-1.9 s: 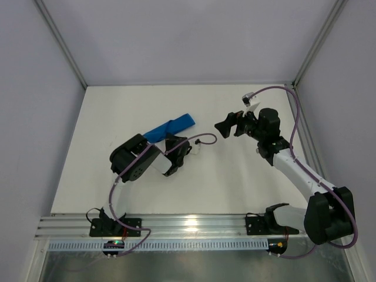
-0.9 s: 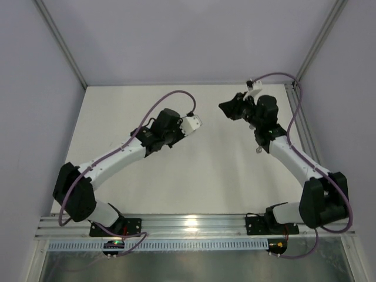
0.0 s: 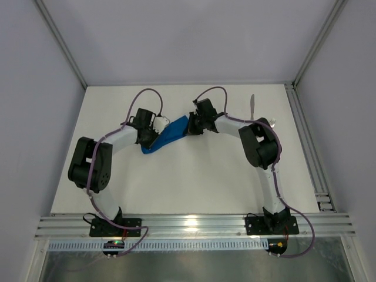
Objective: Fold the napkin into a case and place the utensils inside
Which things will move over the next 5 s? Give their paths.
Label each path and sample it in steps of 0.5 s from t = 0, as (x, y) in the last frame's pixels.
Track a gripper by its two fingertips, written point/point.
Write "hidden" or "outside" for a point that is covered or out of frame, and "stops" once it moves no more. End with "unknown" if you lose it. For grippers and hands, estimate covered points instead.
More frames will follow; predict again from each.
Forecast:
silver fork: (266, 136) hidden hidden hidden (266, 136) (268, 138) (269, 140) (232, 120) (188, 114) (182, 117) (183, 126)
robot's left gripper: (149, 144)/(152, 146) (149, 145)/(153, 149) (153, 151)/(156, 155) (153, 151)/(160, 160) (152, 126)/(164, 141) (147, 129)/(160, 144) (149, 132)/(161, 147) (155, 135)/(166, 149) (167, 133)/(177, 146) (172, 135)/(172, 135) (171, 136)/(171, 136)
robot's right gripper: (184, 134)/(184, 134) (186, 136)/(186, 136) (187, 130)/(187, 130) (196, 125)/(199, 126) (263, 113)/(271, 117) (264, 138)/(269, 140) (270, 140)/(270, 140) (236, 119)/(236, 119) (185, 118)/(185, 118) (180, 118)/(180, 118) (180, 128)/(187, 127)

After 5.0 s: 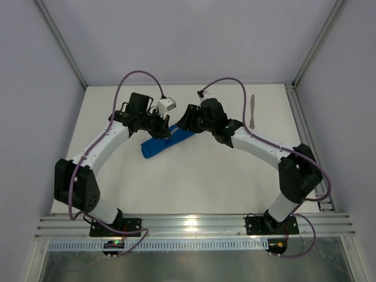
silver fork: (183, 125) (182, 136) (182, 137) (183, 138) hidden (190, 135) (190, 134) (190, 132) (190, 130) (191, 124) (194, 110)
robot's left gripper: (171, 136)/(171, 136) (170, 145)/(170, 145) (170, 150)/(170, 150) (171, 148)/(171, 148) (156, 139)/(163, 144) (150, 138)/(158, 143) (167, 133)/(173, 142) (175, 139)/(175, 139) (176, 140)/(176, 140) (177, 135)/(177, 135) (180, 126)/(180, 126)
robot's right gripper: (177, 125)/(184, 126) (195, 133)/(195, 123) (191, 136)/(189, 130) (190, 136)/(190, 136) (186, 126)/(186, 126) (192, 129)/(192, 129) (192, 136)/(192, 136) (191, 134)/(191, 134) (195, 140)/(192, 133) (199, 106)/(208, 95) (214, 118)/(222, 121)

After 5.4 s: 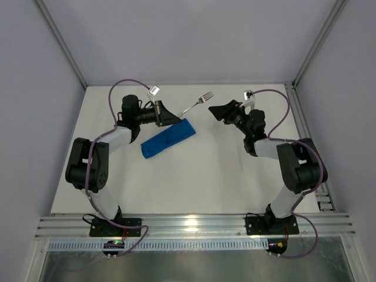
silver fork: (196, 105) (195, 104) (195, 106) (195, 114) (194, 120) (187, 125) (181, 124) (169, 132) (168, 135) stops
robot's left gripper: (182, 121)/(182, 121) (182, 121)/(182, 121) (181, 122)/(182, 122) (152, 133)/(163, 137) (138, 145)/(147, 148) (140, 148)/(147, 151) (142, 149)/(147, 150) (143, 148)/(148, 149) (144, 148)/(149, 150) (143, 148)/(149, 149) (140, 144)/(150, 148)
robot's right gripper: (210, 108)/(215, 109) (202, 100)/(206, 100) (200, 98)/(200, 98) (205, 108)/(205, 109) (201, 111)/(201, 111) (199, 119)/(199, 119) (188, 119)/(188, 119) (176, 125)/(176, 125) (172, 127)/(175, 128) (176, 124)/(187, 128) (227, 90)/(241, 92)

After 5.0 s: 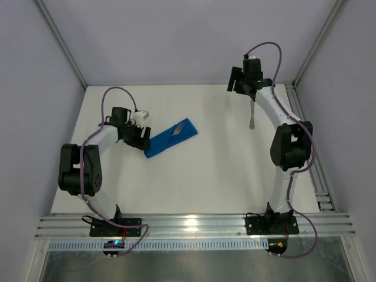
silver table knife: (252, 112) (251, 114) (249, 117) (246, 120) (202, 119) (189, 121) (187, 125) (184, 128) (182, 132) stops
robot's left gripper: (140, 144)/(150, 148) (138, 143)/(149, 147) (137, 142)/(148, 147) (136, 139)/(147, 145) (139, 145)/(147, 148) (142, 146)/(149, 149) (142, 146)/(148, 149) (142, 146)/(148, 149) (139, 147)/(146, 150) (139, 150)/(146, 152) (140, 152)/(146, 154)
robot's right gripper: (227, 90)/(241, 92) (246, 116)/(258, 117) (251, 117)/(251, 117) (244, 126)/(244, 126) (199, 122)/(199, 122) (186, 127)/(186, 127) (185, 132)/(185, 132) (173, 133)/(179, 139) (172, 107)/(179, 102) (187, 135)/(186, 128) (184, 133)/(181, 126)

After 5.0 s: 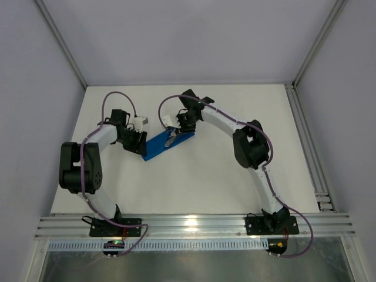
robot's left gripper: (140, 152)/(146, 154) (140, 153)/(146, 155) (140, 153)/(146, 155) (141, 153)/(146, 155) (141, 153)/(146, 155) (143, 152)/(147, 154) (144, 144)/(149, 146) (144, 144)/(149, 146) (145, 145)/(149, 147) (142, 144)/(147, 147) (143, 149)/(146, 151)
robot's right gripper: (184, 133)/(181, 126) (187, 133)/(184, 127) (200, 127)/(198, 119) (200, 123)/(198, 114) (200, 125)/(197, 117) (200, 127)/(200, 125) (201, 132)/(200, 129) (196, 135)/(196, 133) (199, 138)/(198, 131) (210, 128)/(211, 127) (206, 136)/(206, 136)

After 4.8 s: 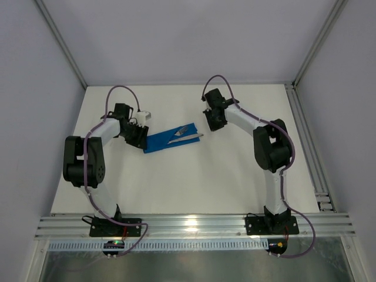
silver table knife: (184, 138) (181, 139) (176, 138) (176, 137) (176, 137) (176, 137) (176, 137) (175, 137) (174, 138) (172, 138) (170, 139)
robot's right gripper: (213, 131)/(213, 131) (203, 137)/(203, 137) (194, 138)/(194, 138) (199, 133)/(201, 131) (177, 132)/(179, 128) (182, 141)/(183, 136) (186, 138)/(186, 133) (187, 137)/(187, 135) (184, 141)/(184, 135) (181, 140)/(181, 137) (178, 140)/(177, 137)

